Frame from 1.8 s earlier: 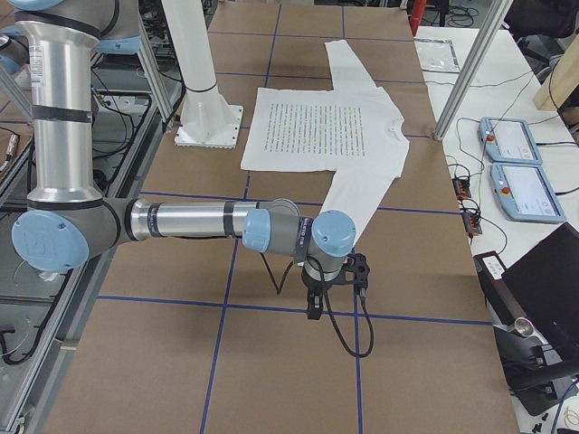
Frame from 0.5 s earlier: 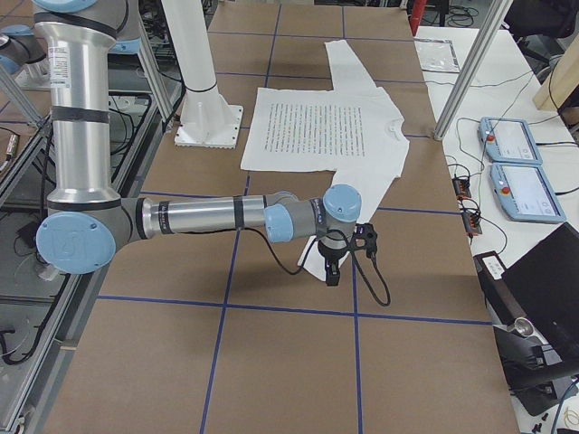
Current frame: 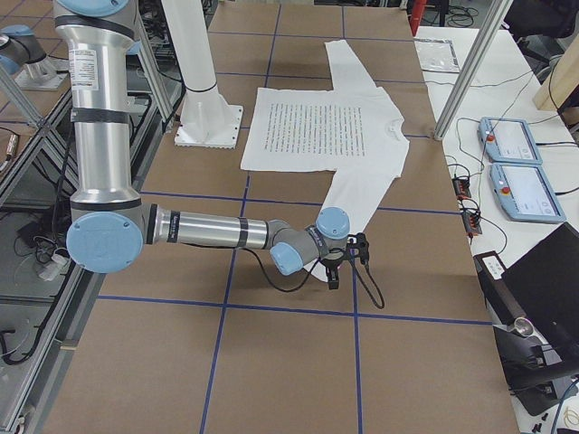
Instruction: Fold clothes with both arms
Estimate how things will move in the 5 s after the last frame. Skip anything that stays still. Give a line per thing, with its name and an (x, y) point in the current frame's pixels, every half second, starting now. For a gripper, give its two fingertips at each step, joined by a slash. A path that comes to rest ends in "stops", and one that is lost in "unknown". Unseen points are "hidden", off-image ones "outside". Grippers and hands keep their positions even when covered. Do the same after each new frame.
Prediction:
white long-sleeved printed shirt: (337, 146) (337, 146) (337, 146) (337, 146) (337, 146) (337, 146) (336, 143) (334, 137) (333, 130) (331, 127) (330, 125)
robot's right gripper: (328, 258)/(332, 283) (330, 259)/(334, 284) (325, 264)/(328, 288) (324, 268)/(326, 286) (325, 268)/(326, 276) (330, 266)/(330, 268) (339, 240)/(339, 241) (358, 169)/(358, 170) (358, 106)/(358, 107) (350, 81)/(350, 81) (340, 80)/(340, 81)

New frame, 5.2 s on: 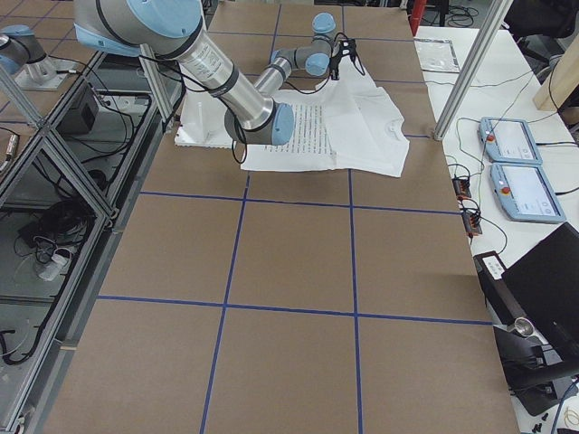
robot's left gripper: outside outside outside outside/(343, 4) (340, 16)/(340, 23) (334, 31)/(335, 39) (334, 36)/(335, 44) (336, 37)/(337, 45) (335, 39)/(336, 47) stops
robot's right gripper: (337, 79)/(337, 80) (334, 85)/(334, 85) (337, 77)/(338, 84) (339, 75)/(340, 91) (343, 104)/(344, 118) (343, 127)/(346, 142) stops

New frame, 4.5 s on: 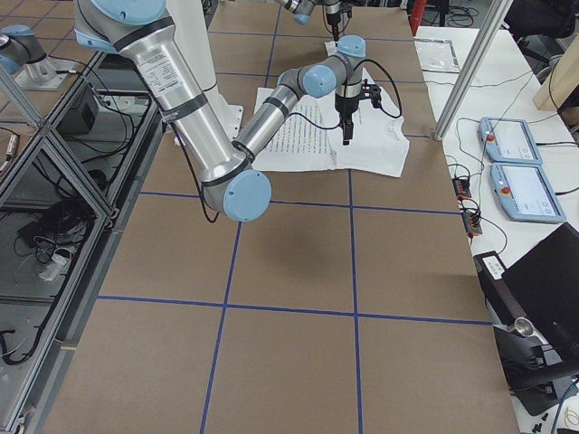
robot's left gripper: (335, 42)/(336, 48) (335, 44)/(336, 47) (337, 46)/(337, 46) (342, 47)/(342, 47) (355, 55)/(355, 55) (361, 78)/(361, 78) (359, 90)/(359, 90) (342, 100)/(342, 100) (334, 117)/(334, 117) (320, 137)/(321, 138) (319, 137)/(321, 142)
robot's right gripper: (342, 128)/(345, 145) (343, 127)/(346, 144) (343, 127)/(347, 144) (340, 133)/(343, 150) (332, 146)/(335, 164) (321, 161)/(323, 179) (316, 168)/(318, 187) stops

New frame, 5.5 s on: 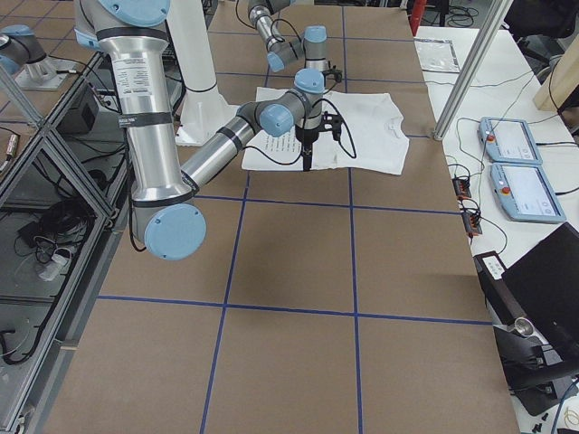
robot's left gripper: (316, 115)/(318, 121) (310, 79)/(308, 85) (302, 60)/(299, 67) stops
robot's right gripper: (306, 151)/(307, 171) (287, 142)/(286, 161) (258, 146)/(256, 163) (246, 149)/(243, 165) (247, 153)/(243, 169) (247, 157)/(244, 171) (249, 160)/(246, 171) (249, 162)/(246, 174) stops

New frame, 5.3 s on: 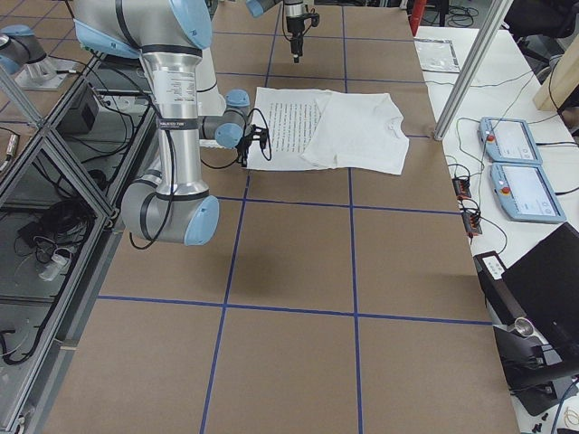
robot's left gripper: (300, 58)/(296, 64) (300, 60)/(297, 66) (284, 72)/(283, 80) (266, 82)/(267, 92) (263, 85)/(264, 94) (259, 89)/(260, 97) (259, 91)/(259, 96) (258, 91)/(259, 95) (259, 92)/(259, 93) (258, 84)/(258, 85) (251, 77)/(251, 77)
robot's right gripper: (245, 166)/(244, 167) (246, 164)/(246, 165) (252, 153)/(252, 154) (257, 148)/(257, 149) (258, 148)/(258, 148) (258, 148)/(258, 148) (258, 148)/(258, 149) (258, 149)/(258, 149) (259, 148)/(259, 148) (257, 145)/(257, 145) (244, 139)/(244, 139)

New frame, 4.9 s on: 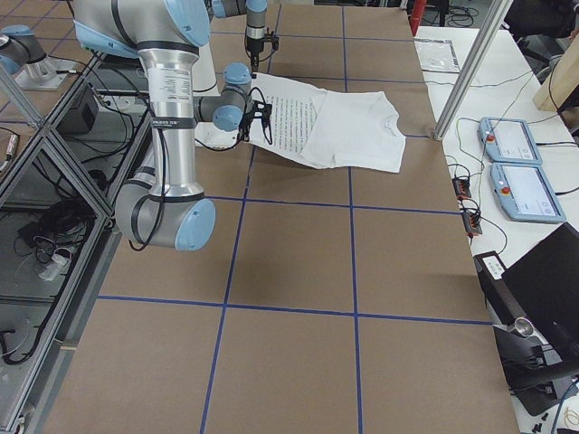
white long-sleeved printed shirt: (326, 125) (319, 126) (312, 127) (308, 128) (315, 127) (322, 126) (326, 126) stops
robot's left gripper: (253, 79)/(253, 79) (239, 68)/(239, 68) (231, 59)/(231, 59) (249, 58)/(249, 59) (282, 60)/(282, 60) (305, 65)/(306, 66) (331, 73)/(331, 73) (341, 77)/(341, 77) (345, 80)/(345, 81) (347, 82)/(347, 82) (348, 81)/(350, 83)
robot's right gripper: (247, 140)/(246, 141) (227, 135)/(227, 135) (219, 128)/(218, 129) (247, 125)/(247, 125) (291, 123)/(291, 123) (325, 127)/(325, 128) (342, 134)/(342, 134) (353, 140)/(353, 140) (358, 145)/(358, 145) (354, 146)/(354, 146) (352, 143)/(351, 148)

